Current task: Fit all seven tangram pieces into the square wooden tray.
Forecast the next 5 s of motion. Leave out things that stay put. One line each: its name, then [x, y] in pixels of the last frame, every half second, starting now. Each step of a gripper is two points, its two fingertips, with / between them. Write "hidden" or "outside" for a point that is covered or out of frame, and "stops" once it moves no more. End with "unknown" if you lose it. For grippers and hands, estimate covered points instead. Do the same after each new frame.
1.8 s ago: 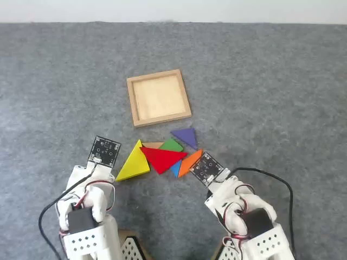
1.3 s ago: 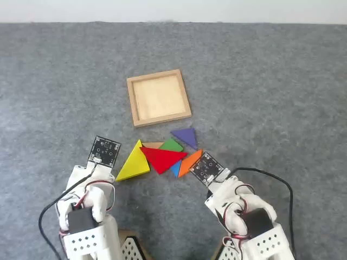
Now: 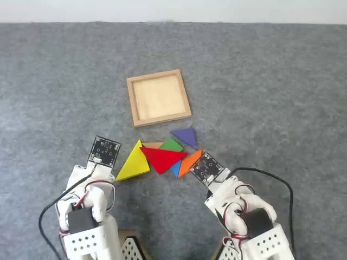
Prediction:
square wooden tray: [159, 98] [159, 98] [159, 98] [159, 98] [159, 98] [159, 98] [159, 98] [159, 98] [156, 100] [155, 109] [154, 125]
large yellow triangle: [134, 164] [134, 164] [134, 164] [134, 164] [134, 164] [134, 164] [134, 164] [134, 164] [134, 164] [134, 164] [133, 178]
large red triangle: [163, 159] [163, 159] [163, 159] [163, 159] [163, 159] [163, 159] [163, 159] [163, 159] [163, 159] [163, 159] [162, 170]
green square: [171, 148] [171, 148] [171, 148] [171, 148] [171, 148] [171, 148] [171, 148] [171, 148] [171, 148] [171, 148] [165, 162]
small tan triangle: [153, 147] [153, 147] [153, 147] [153, 147] [153, 147] [153, 147] [153, 147] [153, 147] [153, 147] [153, 147] [151, 156]
purple triangle: [187, 136] [187, 136] [187, 136] [187, 136] [187, 136] [187, 136] [187, 136] [187, 136] [187, 136] [187, 140] [188, 157]
small blue triangle: [176, 167] [176, 167] [176, 167] [176, 167] [176, 167] [176, 167] [176, 167] [176, 167] [176, 167] [176, 167] [178, 175]
orange parallelogram: [190, 163] [190, 163] [190, 163] [190, 163] [190, 163] [190, 163] [190, 163] [190, 163] [190, 163] [191, 164] [194, 177]
left gripper: [98, 173]/[103, 175] [98, 173]/[103, 175] [98, 173]/[103, 175] [79, 160]/[96, 161] [69, 147]/[94, 147] [79, 128]/[105, 129] [102, 110]/[127, 109] [118, 109]/[140, 106] [128, 109]/[136, 108] [126, 115]/[133, 115] [124, 131]/[131, 131]

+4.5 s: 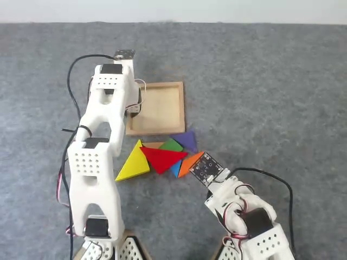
square wooden tray: [155, 109] [154, 125] [156, 132] stops
large yellow triangle: [134, 164] [133, 178] [132, 186] stops
large red triangle: [163, 159] [162, 170] [162, 179] stops
green square: [171, 148] [165, 162] [165, 170] stops
small tan triangle: [153, 147] [151, 156] [151, 164] stops
purple triangle: [187, 140] [188, 157] [194, 162] stops
small blue triangle: [176, 167] [178, 175] [179, 183] stops
orange parallelogram: [191, 164] [194, 177] [196, 179] stops
left gripper: [126, 115]/[133, 115] [124, 131]/[131, 131] [123, 140]/[142, 141] [120, 138]/[147, 140] [115, 144]/[143, 146] [108, 153]/[137, 157] [105, 164]/[133, 168] [113, 169]/[140, 179] [119, 173]/[143, 190] [124, 174]/[147, 195] [125, 175]/[148, 197]

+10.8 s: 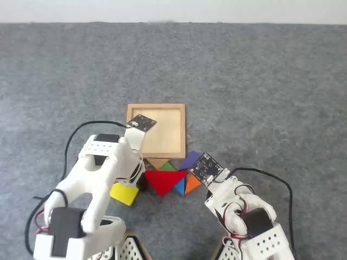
left gripper: [120, 175]/[144, 190] [118, 174]/[143, 189] [116, 175]/[135, 198] [116, 177]/[129, 205] [117, 178]/[129, 208] [117, 179]/[129, 209] [113, 177]/[125, 207] [111, 177]/[122, 207] [115, 177]/[126, 206] [116, 177]/[128, 206] [117, 178]/[129, 207]

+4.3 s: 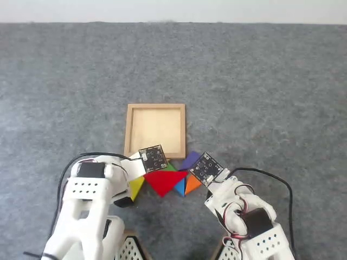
large red triangle: [163, 180] [163, 180] [163, 180] [163, 180] [163, 181] [162, 182] [162, 184] [158, 190] [157, 192] stops
left gripper: [115, 177]/[127, 206] [117, 178]/[129, 207] [118, 178]/[130, 207] [118, 178]/[130, 207] [118, 179]/[129, 206] [119, 178]/[129, 202] [119, 178]/[128, 199] [118, 178]/[126, 198] [114, 180]/[121, 198] [112, 175]/[127, 195] [96, 173]/[116, 185]

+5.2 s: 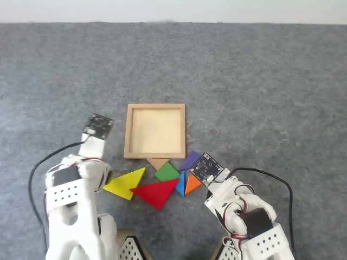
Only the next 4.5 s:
large red triangle: [157, 192] [157, 192] [157, 192] [156, 192] [155, 193] [153, 192] [152, 192] [147, 192] [144, 193] [136, 198]
left gripper: [88, 172]/[110, 180] [81, 171]/[103, 177] [78, 171]/[100, 176] [75, 173]/[96, 176] [71, 174]/[93, 175] [68, 176]/[89, 175] [61, 179]/[82, 175] [53, 181]/[72, 175] [50, 182]/[68, 174] [49, 183]/[68, 174]
right gripper: [213, 191]/[216, 187] [204, 194]/[207, 189] [180, 201]/[180, 190] [168, 203]/[164, 183] [161, 206]/[158, 184] [158, 206]/[156, 184] [155, 205]/[154, 184] [149, 204]/[148, 183] [146, 202]/[144, 183] [145, 201]/[143, 184]

